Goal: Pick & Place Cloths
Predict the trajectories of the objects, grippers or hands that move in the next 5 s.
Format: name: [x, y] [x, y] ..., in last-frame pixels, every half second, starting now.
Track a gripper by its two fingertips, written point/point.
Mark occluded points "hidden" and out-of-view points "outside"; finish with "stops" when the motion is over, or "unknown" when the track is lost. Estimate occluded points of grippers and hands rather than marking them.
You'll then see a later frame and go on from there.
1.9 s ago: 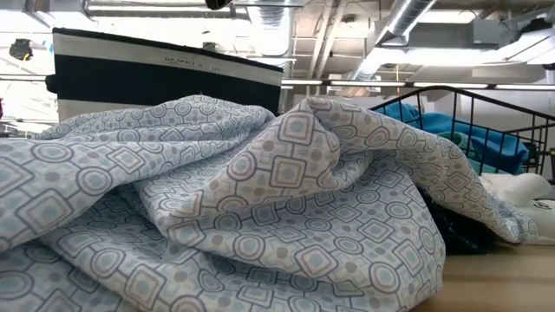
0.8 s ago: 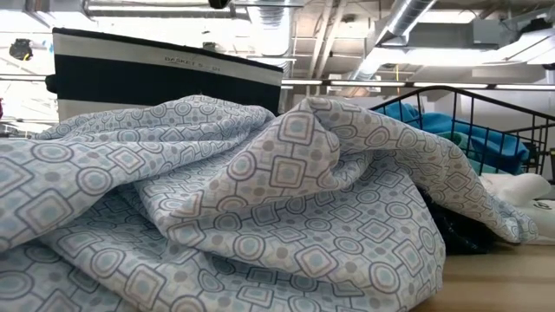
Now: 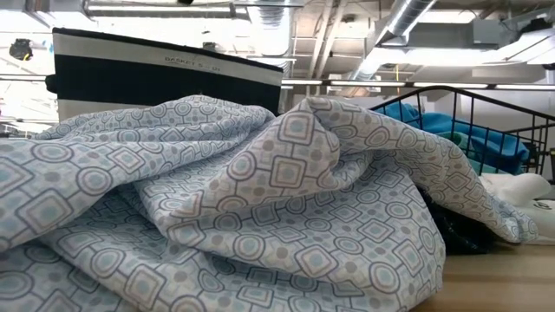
light blue patterned shirt: [234, 208] [234, 208] [234, 208] [232, 204] [216, 154] [180, 124] [139, 102] [126, 85] [154, 76] [177, 76] [189, 81]
navy dotted cloth: [340, 195] [340, 195] [340, 195] [340, 195] [340, 195] [327, 194] [311, 192] [302, 191] stops
robot's left gripper: outside [209, 52]/[196, 14] [208, 142]/[196, 131] [191, 169]/[191, 165] [219, 20]/[219, 20] outside outside outside outside outside outside

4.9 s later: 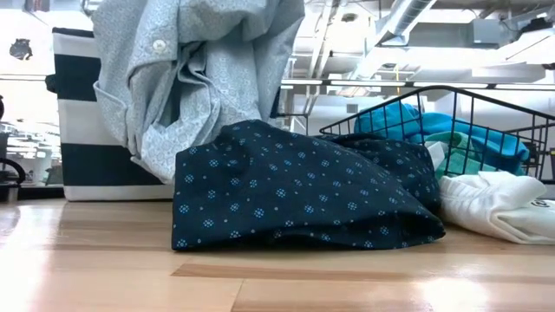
light blue patterned shirt: [193, 80] [176, 84] [169, 88] [202, 74] [293, 62] [315, 48] [332, 37] [330, 33] [311, 29] [273, 24] [220, 21]
robot's left gripper: outside outside outside outside outside outside outside [302, 43]/[317, 15] outside outside outside

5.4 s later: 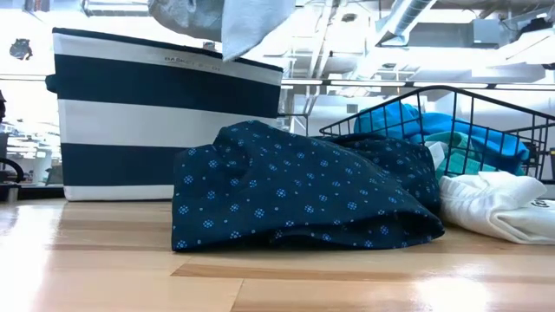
light blue patterned shirt: [225, 21] [229, 19] [233, 18] [232, 19] [223, 23] [212, 29] [202, 35] [199, 43] [199, 50] hidden hidden
robot's left gripper: outside outside outside outside outside outside [188, 33]/[206, 21] [183, 49]/[201, 40] [158, 68]/[178, 64] [167, 66]/[183, 51] outside
robot's right gripper: outside outside outside outside outside outside [224, 49]/[230, 54] [235, 46]/[248, 57] outside outside outside

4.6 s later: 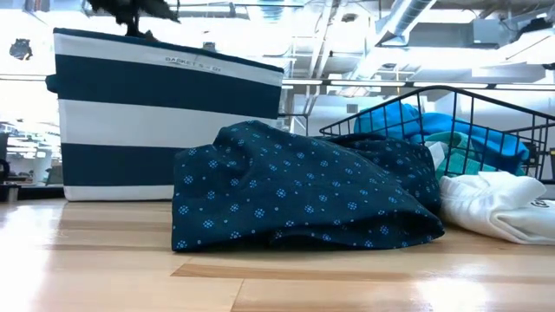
navy dotted cloth: [302, 191] [302, 191] [302, 191] [303, 192] [307, 196] [312, 200] [315, 174] [306, 118] [253, 81] [171, 49] [89, 17]
black wire basket with clothes: [441, 154] [441, 154] [441, 154] [441, 154] [441, 154] [441, 154] [441, 154] [435, 151] [424, 148] [416, 151] [408, 154]
robot's left gripper: [176, 48]/[187, 26] outside [240, 22]/outside [261, 83]/[258, 63] [323, 118]/[336, 102] [317, 195]/[334, 200] [310, 209]/[312, 209] outside outside outside outside

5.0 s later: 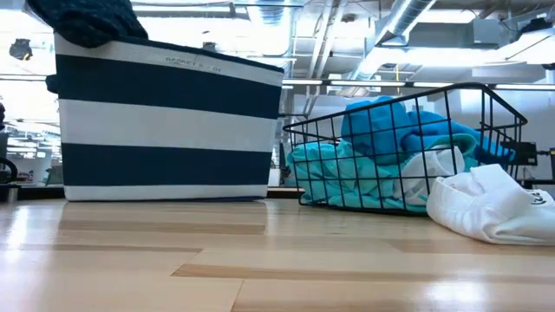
navy dotted cloth: [89, 17] [149, 25] [208, 33] [173, 69] hidden hidden hidden hidden hidden hidden hidden
black wire basket with clothes: [408, 154] [408, 154] [408, 154] [408, 154] [408, 154] [408, 154] [408, 154] [408, 154] [409, 155] [406, 156] [397, 158]
robot's left gripper: outside outside outside [196, 59]/[198, 59] [183, 92]/[189, 92] [190, 61]/[203, 47] outside outside outside stops
robot's right gripper: outside outside outside outside outside outside outside [540, 132]/outside [503, 181]/[546, 193] [503, 195]/[534, 202] [440, 178]/[450, 180]

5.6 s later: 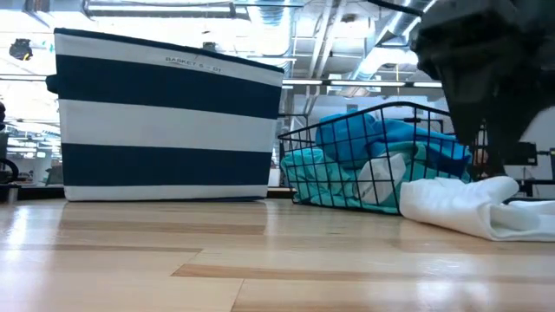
white cloth with black print: [482, 209] [478, 209] [428, 145] [346, 37] [386, 80] [407, 138] [403, 149] [402, 142] stops
robot's right gripper: [457, 145]/[485, 159] [460, 228]/[489, 229] [473, 191]/[475, 192] outside [391, 49]/[393, 50] [387, 144]/[389, 144] [378, 172]/[384, 171] [356, 87]/[374, 97] outside [440, 23]/[441, 23] [464, 29]/[464, 29]

